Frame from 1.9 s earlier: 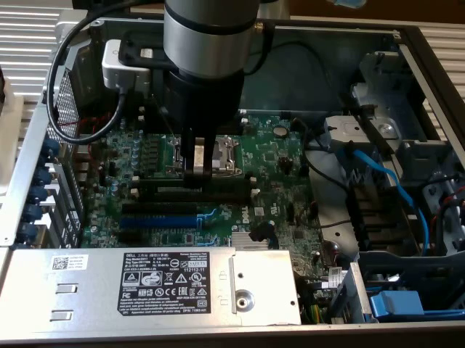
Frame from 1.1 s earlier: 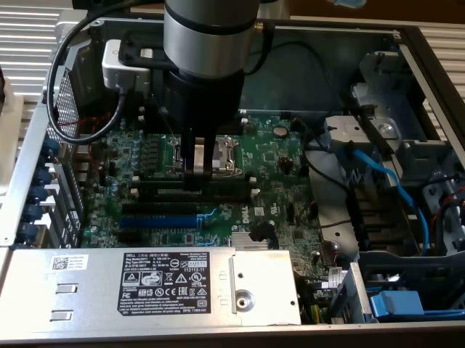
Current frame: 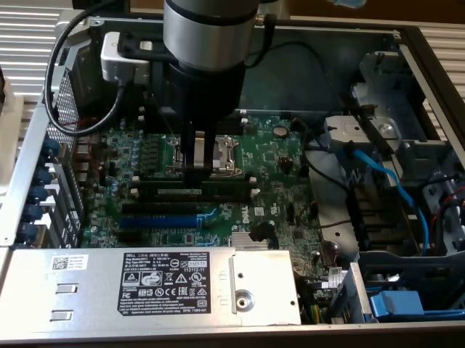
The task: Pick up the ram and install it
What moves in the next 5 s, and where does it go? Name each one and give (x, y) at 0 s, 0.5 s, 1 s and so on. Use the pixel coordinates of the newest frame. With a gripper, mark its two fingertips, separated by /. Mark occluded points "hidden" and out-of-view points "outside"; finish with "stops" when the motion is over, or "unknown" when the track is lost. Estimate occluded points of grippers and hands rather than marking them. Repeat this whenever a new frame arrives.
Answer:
gripper: (191, 181)/(192, 192) (191, 177)/(192, 187) (191, 177)/(192, 187) (191, 177)/(192, 187) (191, 178)/(192, 185) (192, 182)/(192, 182) (192, 182)/(192, 182) (193, 182)/(193, 182) (194, 182)/(194, 182) (196, 182)/(196, 182) (199, 183)/(199, 183)

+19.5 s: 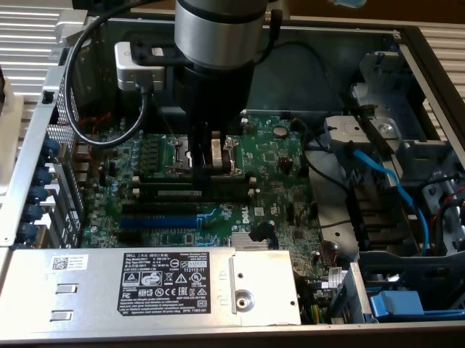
gripper: (199, 190)/(199, 190) (199, 189)/(199, 189) (198, 189)/(198, 189) (198, 189)/(198, 189) (197, 189)/(197, 189) (197, 187)/(197, 187) (196, 179)/(196, 179) (189, 179)/(189, 179) (183, 179)/(183, 179) (180, 180)/(180, 180) (179, 182)/(179, 182)

